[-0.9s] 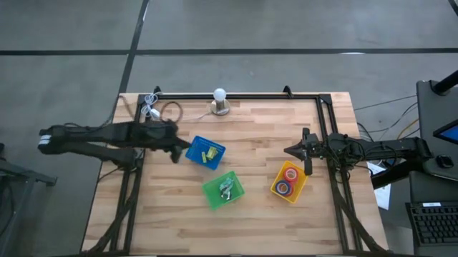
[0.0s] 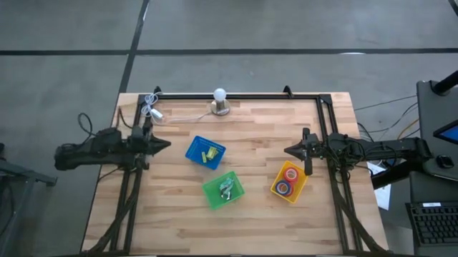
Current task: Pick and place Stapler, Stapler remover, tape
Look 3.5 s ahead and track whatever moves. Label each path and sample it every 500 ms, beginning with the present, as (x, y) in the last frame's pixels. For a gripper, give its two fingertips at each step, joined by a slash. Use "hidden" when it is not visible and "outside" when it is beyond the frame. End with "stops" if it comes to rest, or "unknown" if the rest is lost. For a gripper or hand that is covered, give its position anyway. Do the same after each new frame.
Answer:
robot's left gripper: (174, 145)/(174, 145) (176, 150)/(176, 150) (177, 154)/(177, 154) stops

